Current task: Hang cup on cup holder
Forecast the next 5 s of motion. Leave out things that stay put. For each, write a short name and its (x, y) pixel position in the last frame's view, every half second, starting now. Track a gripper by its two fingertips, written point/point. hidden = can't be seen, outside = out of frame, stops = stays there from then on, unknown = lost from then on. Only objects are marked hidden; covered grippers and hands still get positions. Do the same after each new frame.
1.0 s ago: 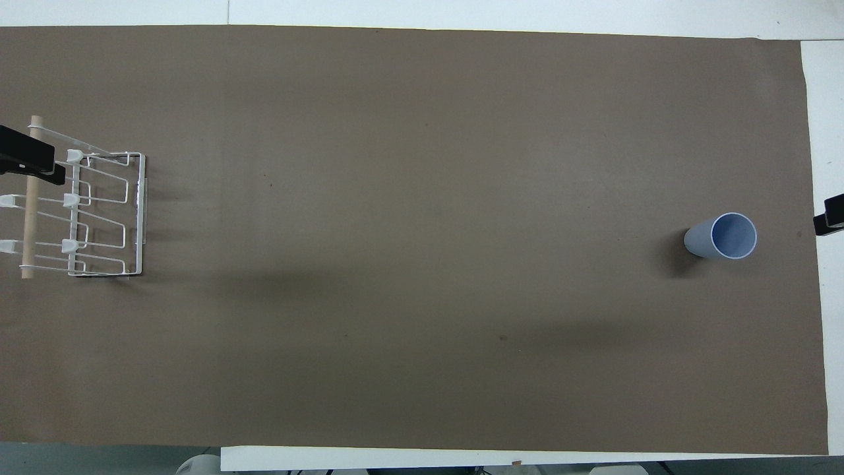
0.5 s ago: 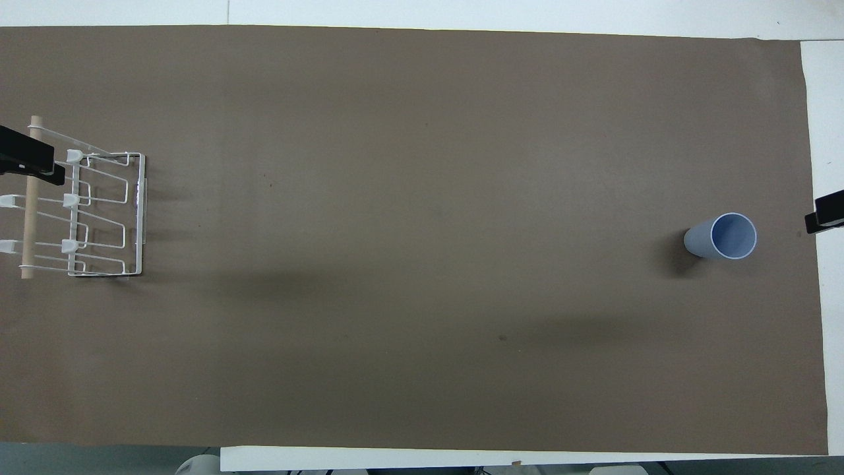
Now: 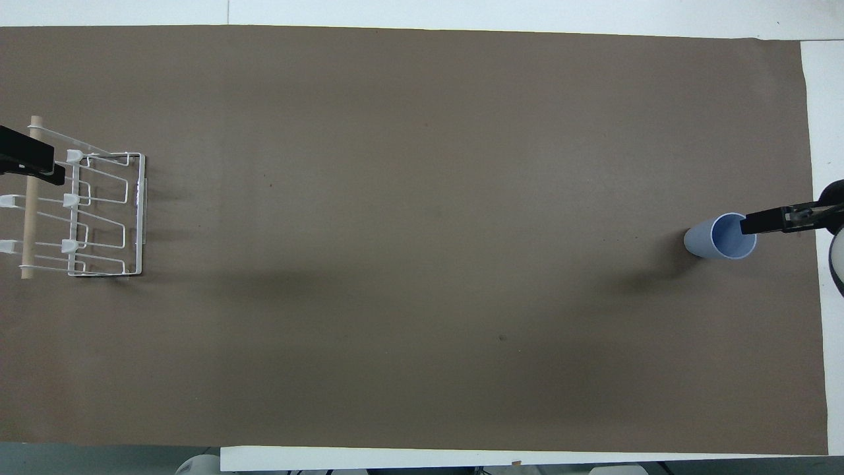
blue plastic cup: (721, 236) (721, 236) (720, 236) (696, 234) (526, 179) (383, 159) (303, 190) (299, 198) (290, 200) (259, 205) hidden
robot's left gripper: (56, 176)/outside (63, 180)/outside (74, 184)/(0, 195) (79, 193)/(5, 207) (142, 181)/(83, 226) (223, 163)/(201, 236) (260, 144)/(248, 222) (301, 166)/(291, 227) (300, 166)/(290, 224) (211, 177)/(193, 229) (111, 144)/(82, 185)
robot's right gripper: (799, 220)/(742, 226) (776, 220)/(728, 230) (742, 229)/(724, 234) (715, 230)/(713, 231) (541, 186)/(540, 186) (391, 172)/(390, 170) (319, 208)/(317, 207) (314, 214)/(312, 212) (317, 212)/(312, 207) (429, 179)/(398, 154) (613, 176)/(565, 175)

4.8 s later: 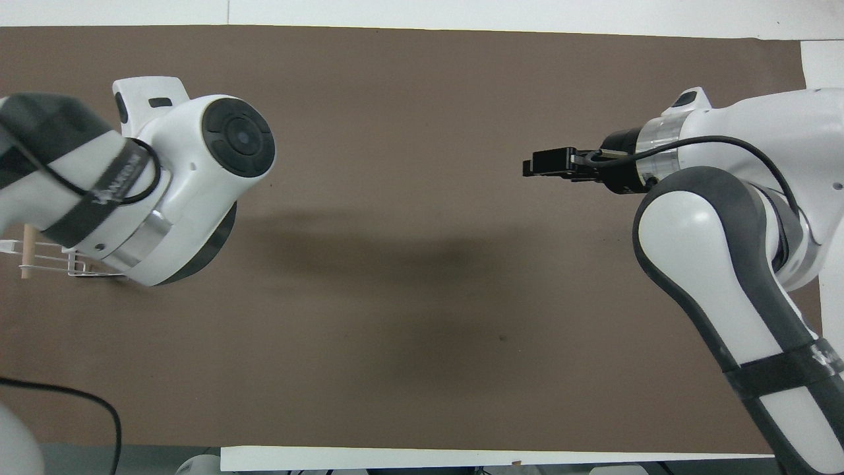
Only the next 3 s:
blue plastic cup: hidden (42, 129) (48, 135) hidden hidden (98, 168) (98, 168)
robot's left gripper: (138, 158)/(110, 202) (67, 118)/(45, 160) (47, 123)/(32, 167) (74, 108)/(54, 158) (8, 93)/outside (27, 137)/outside (60, 169)/outside
robot's right gripper: (560, 173)/(517, 166) (726, 183)/(668, 183) outside/(799, 205) outside/(807, 219) outside/(809, 220) outside/(811, 222) outside/(810, 227)

